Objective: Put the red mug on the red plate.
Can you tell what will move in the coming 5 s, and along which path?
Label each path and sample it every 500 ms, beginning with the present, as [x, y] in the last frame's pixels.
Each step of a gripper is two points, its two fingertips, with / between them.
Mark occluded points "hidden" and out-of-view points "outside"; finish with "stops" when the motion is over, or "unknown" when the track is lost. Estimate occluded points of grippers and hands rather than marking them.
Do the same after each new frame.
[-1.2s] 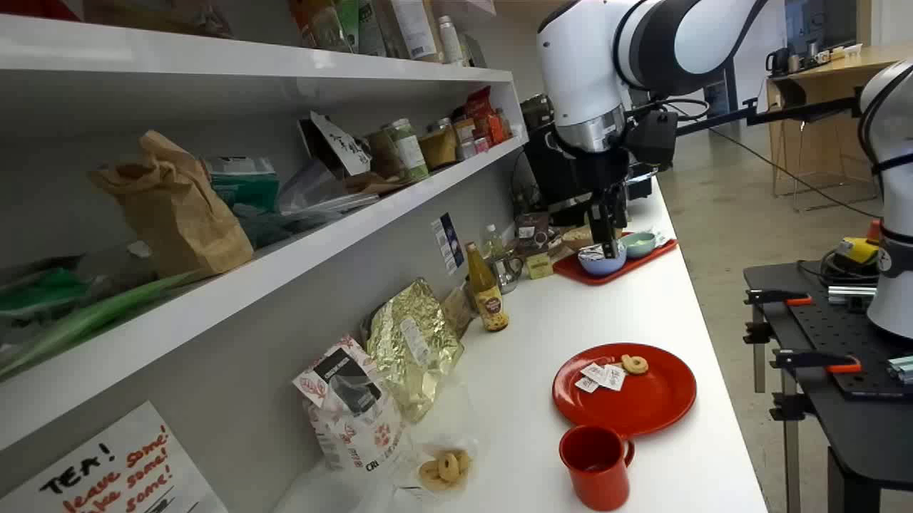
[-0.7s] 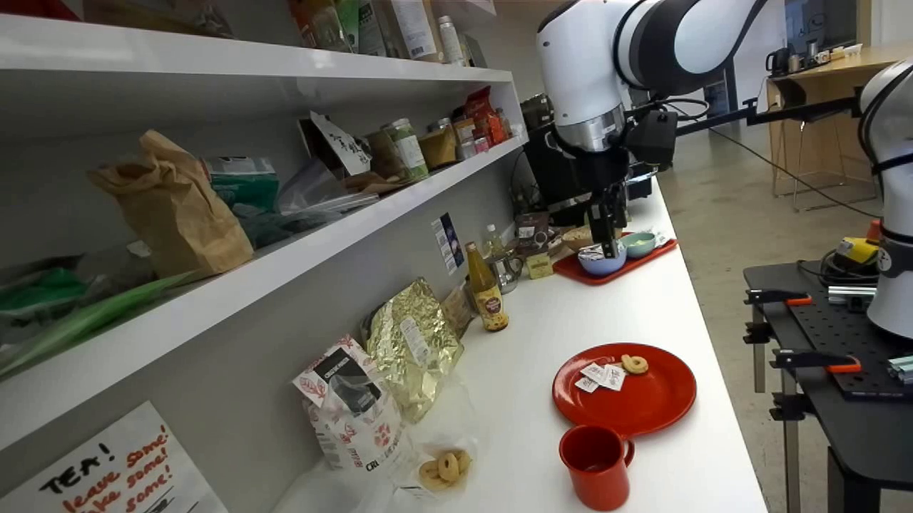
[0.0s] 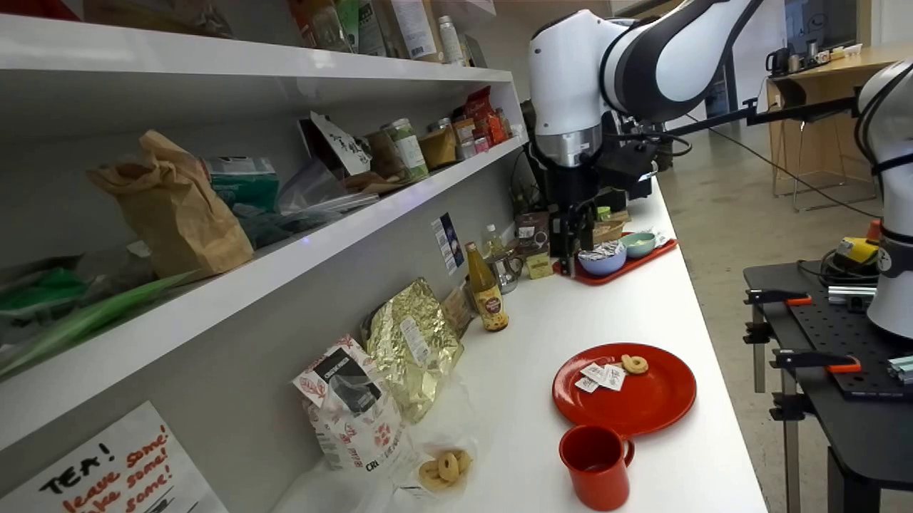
red mug: [598, 466] [598, 466] [598, 466] [598, 466] [598, 466] [598, 466] [598, 466] [591, 462] [567, 444] [552, 422] [550, 409]
gripper: [584, 251]/[566, 276] [568, 298]/[550, 326] [578, 338]/[564, 370] [585, 364]/[572, 400] [600, 393]/[592, 435] [592, 405]/[584, 448] [591, 422]/[586, 457] [590, 434]/[589, 442] [575, 423]/[574, 426] [553, 399]/[552, 401] [555, 388]/[554, 390]

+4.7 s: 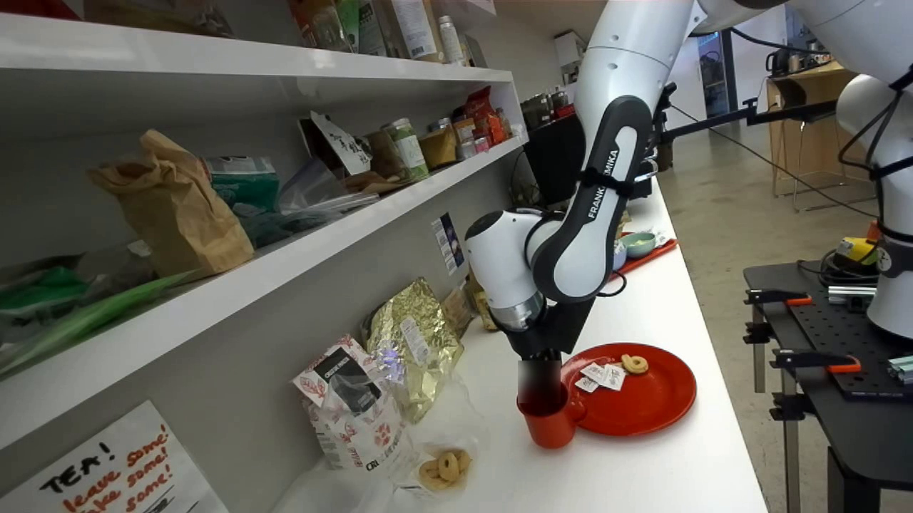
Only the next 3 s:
red mug: [549, 413] [551, 405] [552, 396] [562, 383] [588, 382] [622, 395] [642, 403]
red plate: [625, 389] [625, 389] [625, 389] [626, 389] [626, 389] [633, 399] [638, 405]
gripper: [556, 394]/[555, 396] [554, 384]/[553, 386] [560, 378]/[559, 380] [570, 366]/[569, 368] [596, 363]/[595, 365] [644, 382]/[643, 387] [660, 380]/[657, 398]

